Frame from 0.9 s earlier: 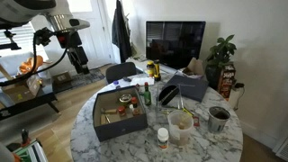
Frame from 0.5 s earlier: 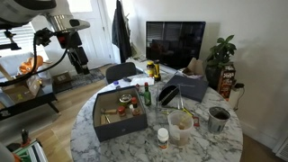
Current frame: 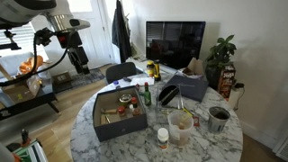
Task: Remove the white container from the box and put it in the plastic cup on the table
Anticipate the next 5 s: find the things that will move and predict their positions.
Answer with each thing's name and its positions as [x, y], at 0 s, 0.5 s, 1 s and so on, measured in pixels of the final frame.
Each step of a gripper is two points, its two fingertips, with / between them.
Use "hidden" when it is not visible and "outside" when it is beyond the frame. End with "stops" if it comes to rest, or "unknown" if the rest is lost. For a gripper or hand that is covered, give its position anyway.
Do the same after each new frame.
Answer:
white tube container: [133, 111] [133, 111] [133, 111] [133, 111] [133, 111] [133, 111] [133, 111] [133, 111] [133, 111] [132, 110] [129, 104]
gripper: [89, 74]/[82, 74] [114, 81]/[108, 78] [119, 98]/[112, 95] [121, 98]/[113, 95] [124, 94]/[113, 95] [128, 93]/[117, 95] [136, 97]/[122, 100] [133, 104]/[120, 106] [135, 101]/[125, 104] [138, 104]/[132, 106] [137, 107]/[131, 109]

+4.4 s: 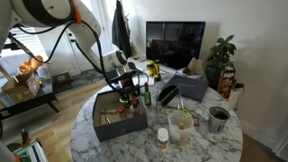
white tube container: [133, 111] [130, 105] [127, 99] [125, 93] [133, 80] [139, 80] [145, 100] [155, 104] [167, 104] [178, 106] [181, 123]
gripper: [138, 103]/[131, 105] [138, 107]/[131, 109] [134, 106]/[129, 107] [127, 86]/[122, 88] [135, 58]/[130, 62] [137, 69]/[132, 73] [148, 95]/[143, 97] [153, 98]/[147, 100] [171, 95]/[164, 97] [185, 91]/[177, 93] [190, 85]/[174, 91]

